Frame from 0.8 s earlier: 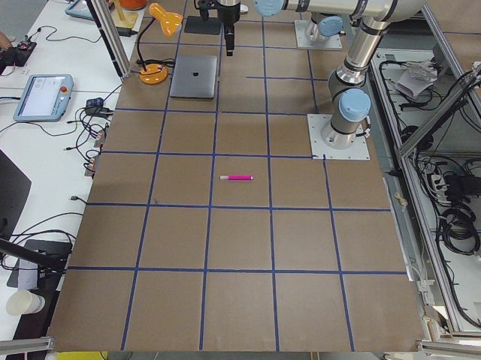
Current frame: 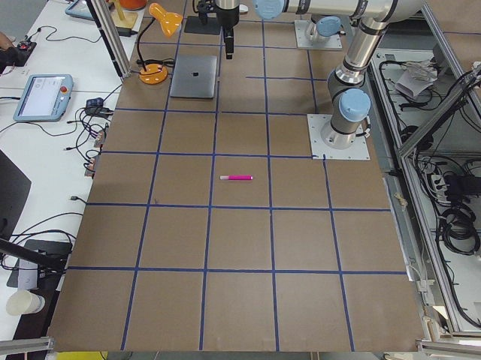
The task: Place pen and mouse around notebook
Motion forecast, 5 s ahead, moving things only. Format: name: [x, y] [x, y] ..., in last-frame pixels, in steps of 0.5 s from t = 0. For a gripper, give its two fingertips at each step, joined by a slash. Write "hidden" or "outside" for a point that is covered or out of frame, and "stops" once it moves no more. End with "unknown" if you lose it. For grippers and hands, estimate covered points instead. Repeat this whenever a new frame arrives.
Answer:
pink pen: [236, 178] [236, 178] [236, 178] [236, 178] [236, 178] [236, 175] [235, 161] [234, 120] [234, 81] [238, 79] [242, 77]
white computer mouse: [238, 9] [238, 9] [238, 9] [238, 9] [238, 9] [235, 5] [227, 2] [213, 13] [201, 23] stops
right gripper: [229, 59]/[229, 56] [228, 115]/[228, 110] [227, 167]/[227, 161] [229, 184]/[229, 177] [230, 182]/[230, 178] [231, 179]/[230, 176] [232, 166]/[231, 164] [234, 124]/[231, 122] [235, 84]/[232, 82] [240, 81]/[236, 80] [245, 78]/[240, 78]
left gripper: outside outside outside [238, 11]/[238, 6] [238, 12]/[238, 7] [234, 8]/[234, 4] [226, 5]/[226, 2] [212, 15]/[212, 11] [199, 24]/[199, 19] [200, 20]/[200, 16] [200, 17]/[200, 12]

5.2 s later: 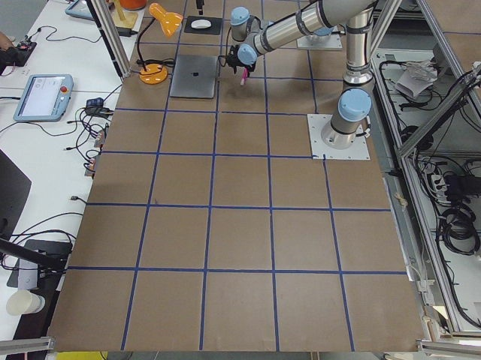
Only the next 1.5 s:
right gripper: [247, 77]/[242, 76] [247, 72]/[241, 72] [241, 66]/[238, 64] [234, 58]/[233, 55]

